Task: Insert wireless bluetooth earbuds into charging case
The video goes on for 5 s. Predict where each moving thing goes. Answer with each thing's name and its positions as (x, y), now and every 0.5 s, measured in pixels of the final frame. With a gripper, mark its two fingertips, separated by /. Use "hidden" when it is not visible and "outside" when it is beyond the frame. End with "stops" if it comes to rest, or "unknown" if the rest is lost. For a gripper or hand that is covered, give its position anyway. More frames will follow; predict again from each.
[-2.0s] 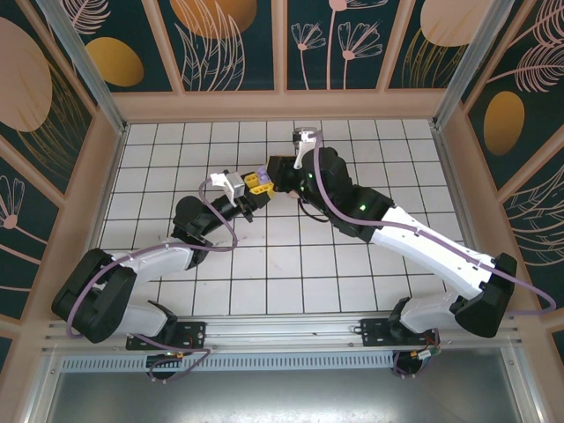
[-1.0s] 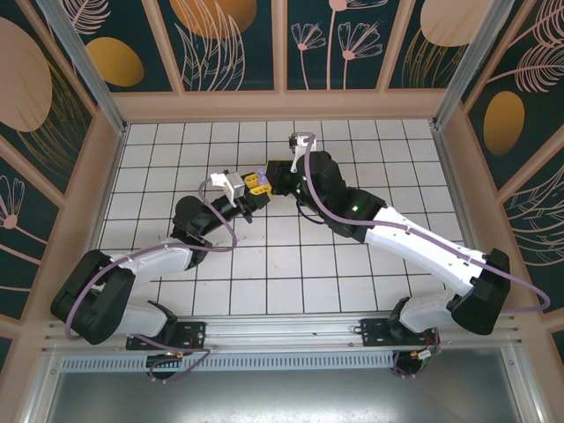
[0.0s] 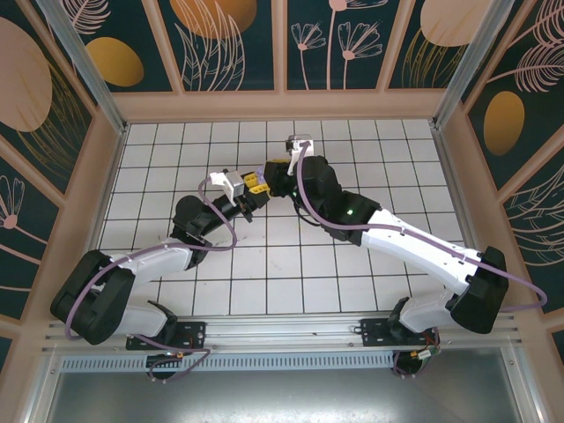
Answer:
robot's right gripper: (268, 162)/(273, 161) (262, 161)/(280, 158) (270, 147)/(292, 147) (291, 157)/(292, 157) (282, 164)/(282, 164) (282, 163)/(282, 163) (287, 163)/(287, 163) (294, 159)/(294, 159) (286, 162)/(286, 162) stops

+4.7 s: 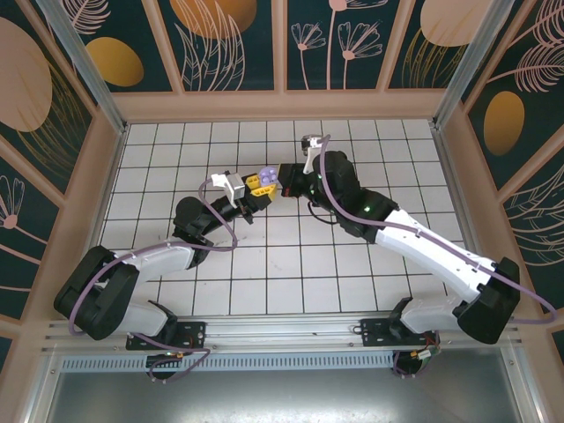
purple earbud charging case: (269, 176) (270, 179) (271, 181) (274, 184) (279, 179) (278, 183) (276, 190) (274, 195) stops
robot's left gripper: (273, 178)/(276, 184) (274, 180)/(277, 186) (275, 183)/(278, 188) (277, 183)/(280, 189) (278, 179)/(282, 181) (277, 191)/(281, 191) (262, 189)/(283, 183) (210, 157)/(239, 154) (156, 186)/(189, 180) (150, 195)/(182, 190) (153, 190)/(184, 186)
robot's right gripper: (280, 165)/(281, 165) (280, 142)/(280, 142) (260, 143)/(260, 143) (282, 168)/(283, 168) (323, 182)/(341, 186) (335, 187)/(355, 193) (339, 182)/(369, 191) (395, 158)/(426, 174) (396, 188)/(426, 199) (389, 194)/(420, 202) (386, 190)/(417, 196)

